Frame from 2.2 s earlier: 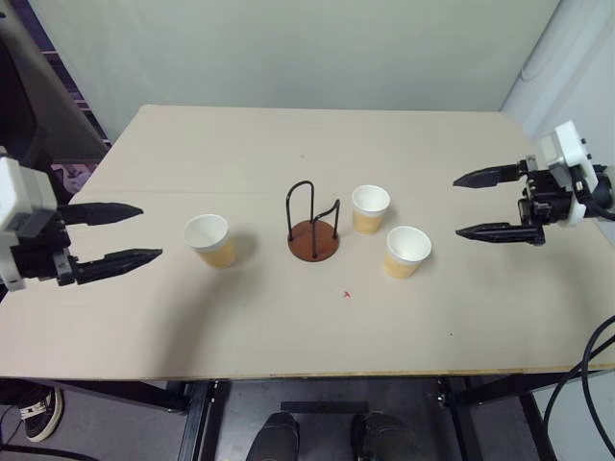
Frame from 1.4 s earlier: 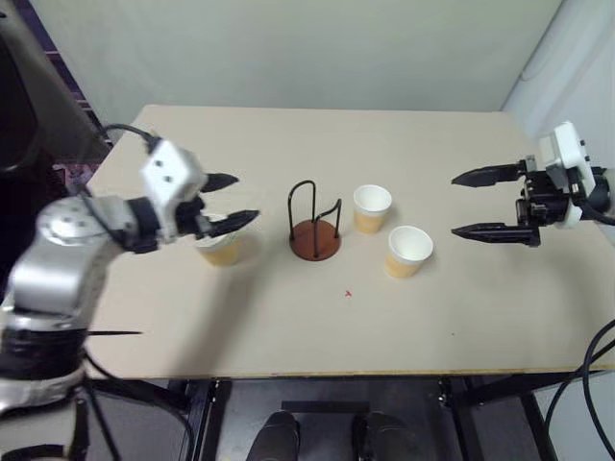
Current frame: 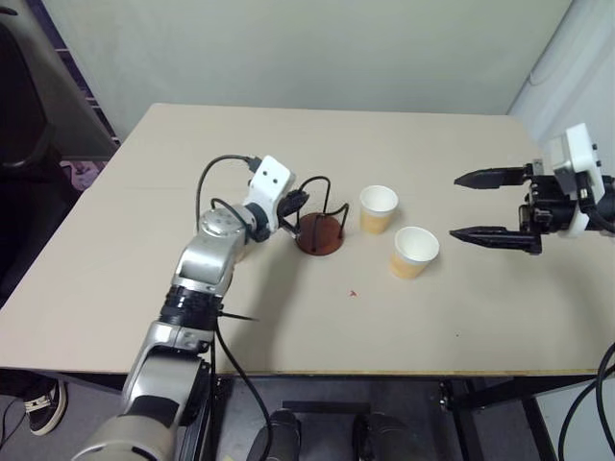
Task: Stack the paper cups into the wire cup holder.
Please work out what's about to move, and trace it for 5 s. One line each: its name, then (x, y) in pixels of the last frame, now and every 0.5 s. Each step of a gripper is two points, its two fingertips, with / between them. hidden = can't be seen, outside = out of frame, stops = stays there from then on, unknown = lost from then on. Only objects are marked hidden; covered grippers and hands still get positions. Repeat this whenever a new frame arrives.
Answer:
black wire cup holder with wooden base: (321, 220) (344, 263) (361, 291) (360, 287) (356, 287) (353, 287) stops
yellow and white paper cup: (414, 253) (414, 253) (414, 253) (413, 253) (410, 253) (411, 237) (406, 190) (360, 260) (349, 278) stops
yellow and white paper cup: (378, 209) (378, 209) (378, 209) (375, 209) (371, 208) (367, 208) (361, 207) (360, 207) (357, 206) (362, 206) (373, 178)
yellow and white paper cup: (223, 237) (223, 237) (221, 239) (217, 242) (211, 244) (206, 246) (202, 248) (201, 248) (199, 249) (204, 247) (204, 247)
left gripper: (308, 195)/(304, 202) (336, 230)/(336, 235) (352, 254)/(358, 265) (333, 246)/(347, 271) (299, 236)/(314, 271) (262, 226)/(273, 271) (233, 223)/(246, 263) (241, 226)/(254, 266) (246, 220)/(262, 258) (268, 209)/(288, 244) (259, 208)/(280, 246)
right gripper: (454, 182)/(449, 232) (450, 196)/(449, 248) (443, 214)/(445, 266) (427, 231)/(431, 280) (413, 246)/(414, 279) (409, 246)/(402, 260) (414, 201)/(406, 213) (378, 225)/(376, 258) (364, 165)/(364, 213) (354, 199)/(353, 226) (372, 177)/(365, 193)

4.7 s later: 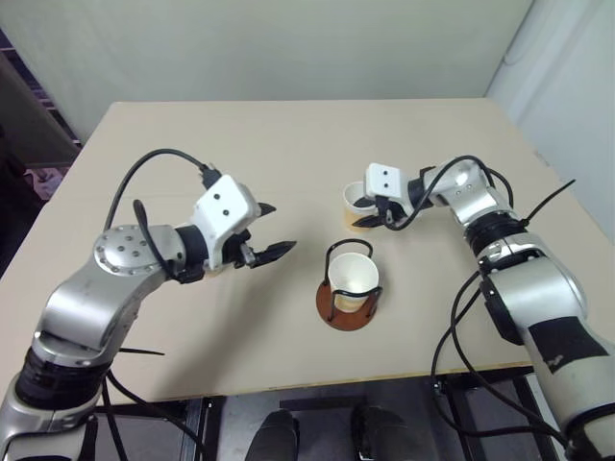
yellow and white paper cup: (362, 206) (380, 159) (369, 197) (364, 235) (352, 266) (349, 272) (349, 272) (351, 272) (354, 272) stops
yellow and white paper cup: (204, 247) (204, 247) (197, 248) (197, 248) (197, 248) (195, 248) (194, 248) (250, 232) (320, 213) (354, 223) (356, 242)
left gripper: (277, 208)/(297, 242) (248, 208)/(268, 249) (246, 237)/(258, 279) (247, 240)/(260, 281) (210, 217)/(229, 257) (178, 241)/(191, 279) (189, 252)/(196, 275) (243, 238)/(249, 254) (306, 219)/(311, 232) (319, 228)/(325, 241) (273, 244)/(281, 264)
right gripper: (353, 204)/(351, 224) (384, 159)/(375, 172) (387, 196)/(376, 213) (378, 232)/(370, 251) (362, 222)/(377, 268) (357, 184)/(369, 239) (362, 185)/(369, 239) (391, 191)/(396, 246) (426, 196)/(429, 251) (447, 202)/(446, 256) (449, 216)/(448, 263)

